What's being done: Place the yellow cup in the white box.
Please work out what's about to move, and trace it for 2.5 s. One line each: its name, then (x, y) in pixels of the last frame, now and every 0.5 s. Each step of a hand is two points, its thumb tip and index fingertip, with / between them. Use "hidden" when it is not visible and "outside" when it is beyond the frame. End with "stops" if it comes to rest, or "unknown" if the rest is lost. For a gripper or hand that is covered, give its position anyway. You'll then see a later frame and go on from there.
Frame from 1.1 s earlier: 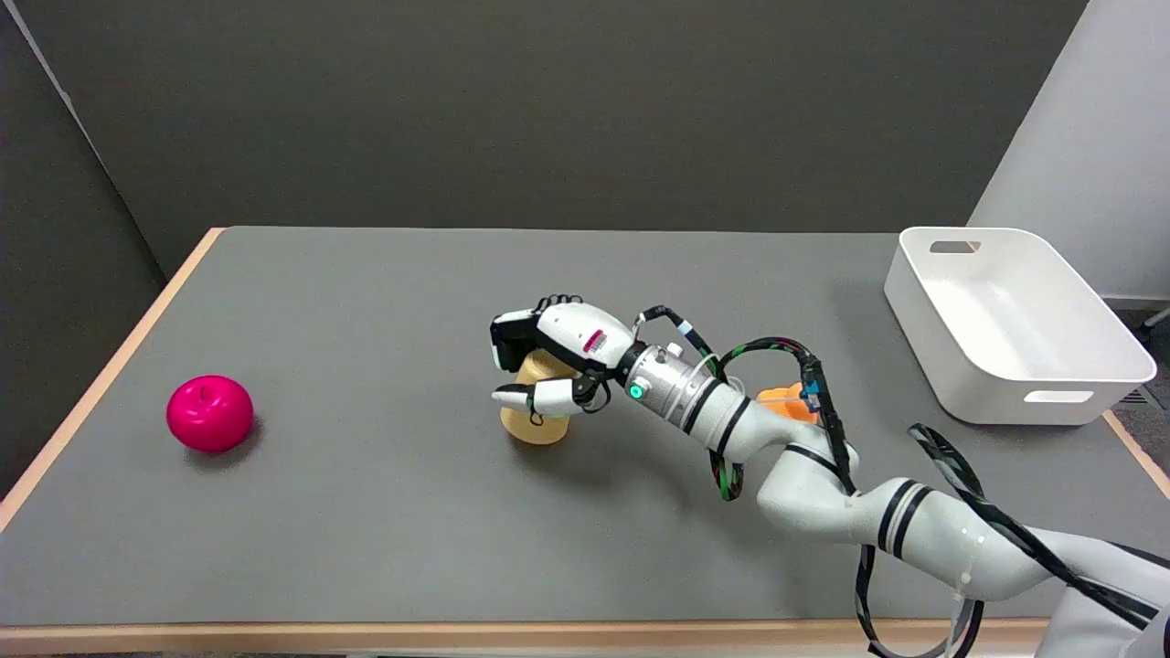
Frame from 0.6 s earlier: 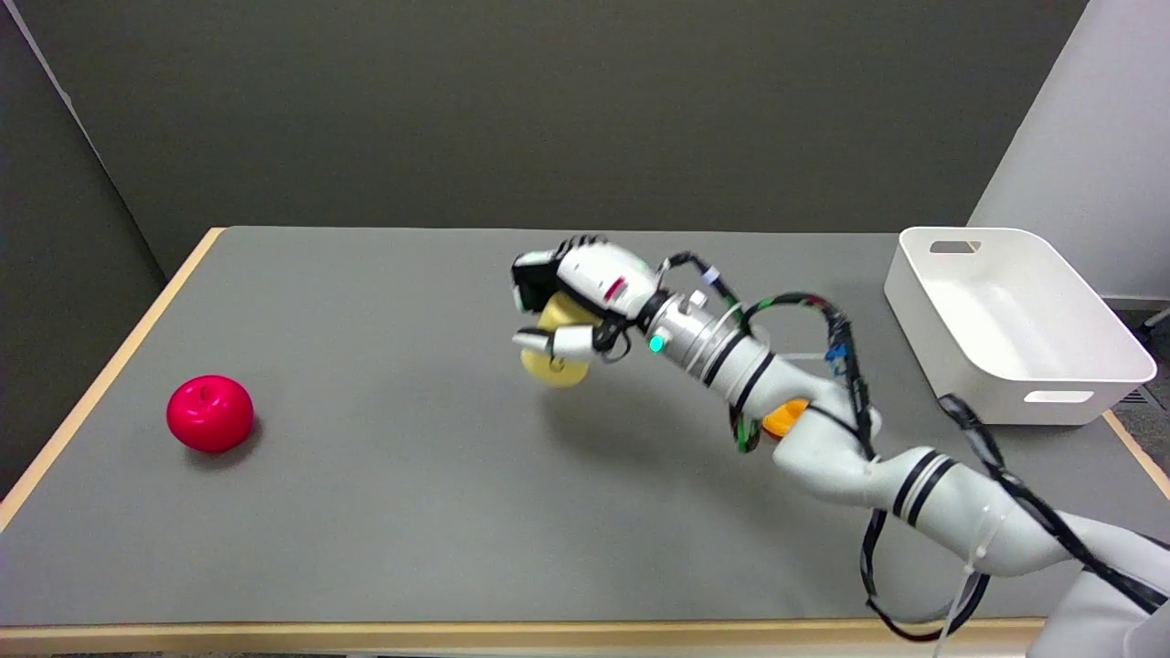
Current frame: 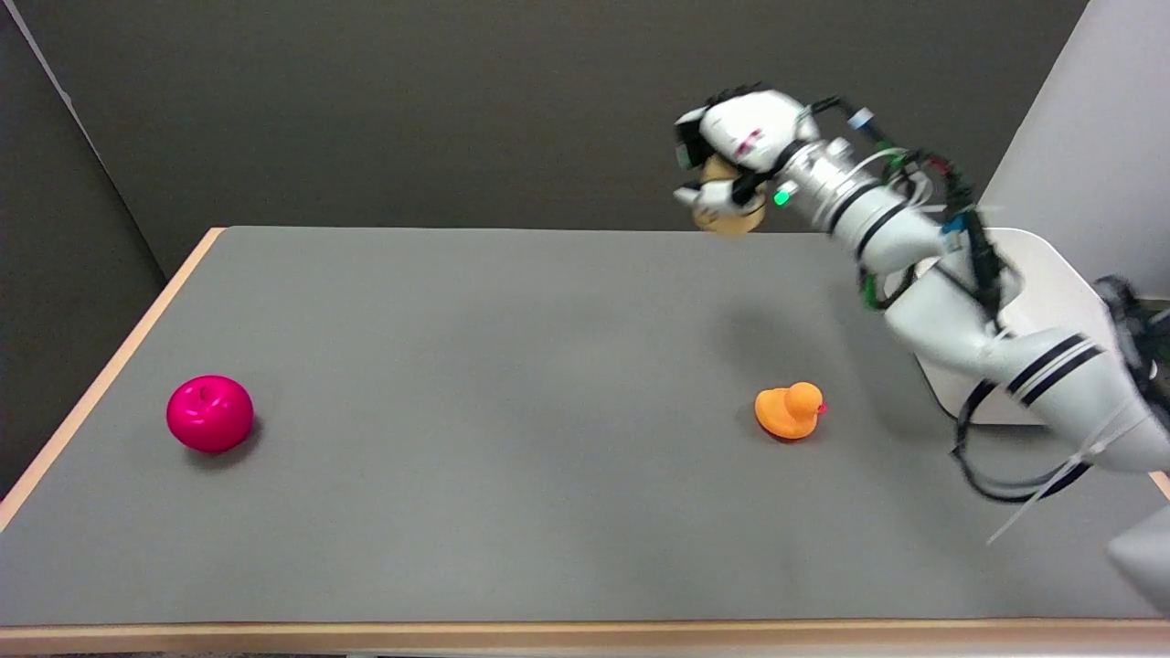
yellow cup: (728, 192) (892, 173) (1011, 210) (1044, 286) (1035, 336) (1035, 344)
white five-fingered robot hand: (676, 194)/(689, 164) (835, 164)/(854, 140) (955, 195)/(975, 174) (991, 251)/(1004, 222) (962, 275)/(973, 218) (912, 272)/(936, 181)

